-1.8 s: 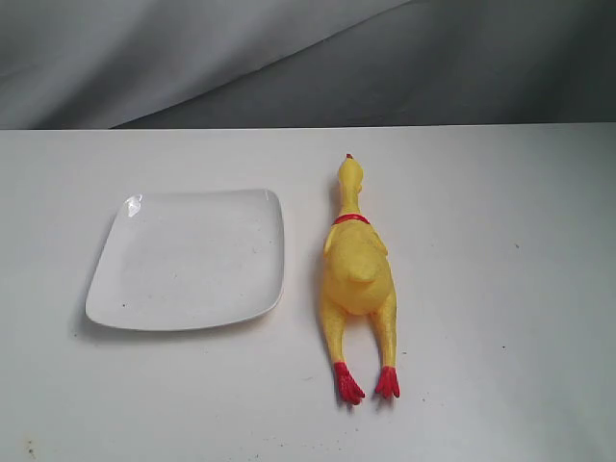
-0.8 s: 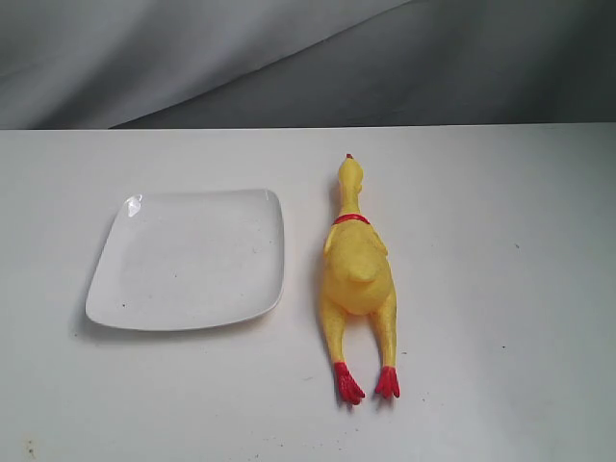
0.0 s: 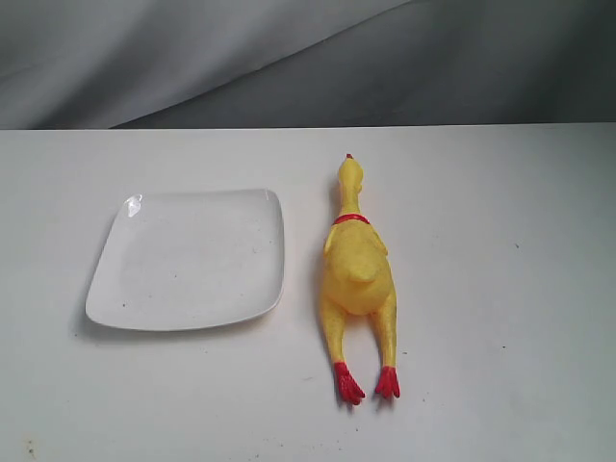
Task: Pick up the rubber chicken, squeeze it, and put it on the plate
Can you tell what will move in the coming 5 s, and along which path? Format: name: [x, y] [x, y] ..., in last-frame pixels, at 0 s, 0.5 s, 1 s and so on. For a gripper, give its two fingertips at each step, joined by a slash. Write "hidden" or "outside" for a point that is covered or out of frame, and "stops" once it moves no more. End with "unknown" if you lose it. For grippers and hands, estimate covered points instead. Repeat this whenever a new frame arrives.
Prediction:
yellow rubber chicken: [357, 273] [357, 273] [357, 273] [349, 275] [336, 275] [347, 251] [371, 200] [371, 199] [371, 268] [380, 294] [379, 295]
robot's right gripper: outside [508, 158]/[508, 158] [387, 304]/[419, 286] [365, 332]/[398, 310] [380, 313]/[388, 308] [396, 265]/[403, 260] [431, 156]/[435, 153] [423, 153]/[426, 151] [379, 137]/[379, 137] [407, 246]/[414, 231] [419, 294]/[437, 257]

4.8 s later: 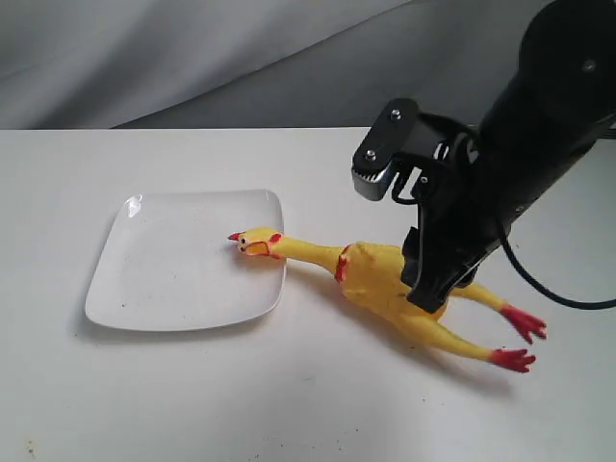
yellow rubber chicken: [389, 287] [376, 298] [377, 297] [370, 282] [334, 211] [255, 154] [196, 141] [194, 159] stops
robot's right gripper: [407, 279]/[425, 241] [414, 329]/[432, 293] [411, 353]/[429, 320] [424, 360]/[438, 337] [462, 245]/[467, 235] [338, 222]/[344, 213] [272, 218]/[277, 209] [277, 248]/[281, 239] stops

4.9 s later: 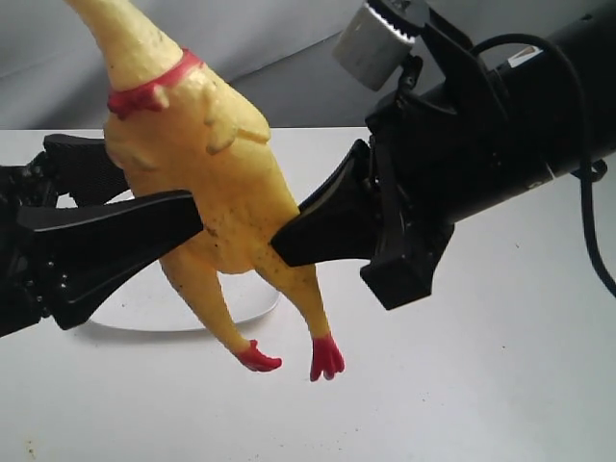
yellow rubber chicken: [192, 161] [191, 161] [192, 161] [191, 162] [188, 166] [190, 164] [190, 159] [209, 128] [198, 151] [168, 211] [179, 237]
robot's right gripper: [276, 245]/[280, 236] [276, 240]/[280, 232] [276, 242]/[280, 235] [277, 245]/[280, 238] [277, 249]/[280, 241] [277, 245]/[280, 238] [277, 245]/[280, 237] [276, 233]/[279, 226] [270, 186]/[274, 182] [216, 265]/[221, 262] [212, 281]/[236, 267]

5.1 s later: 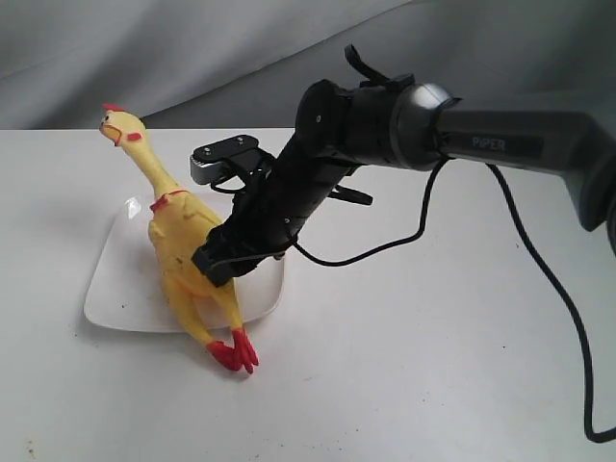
yellow rubber chicken: [183, 241] [164, 256] stops
robot's right gripper: [210, 284]/[242, 264] [259, 205]/[287, 180] outside outside outside outside outside outside stops

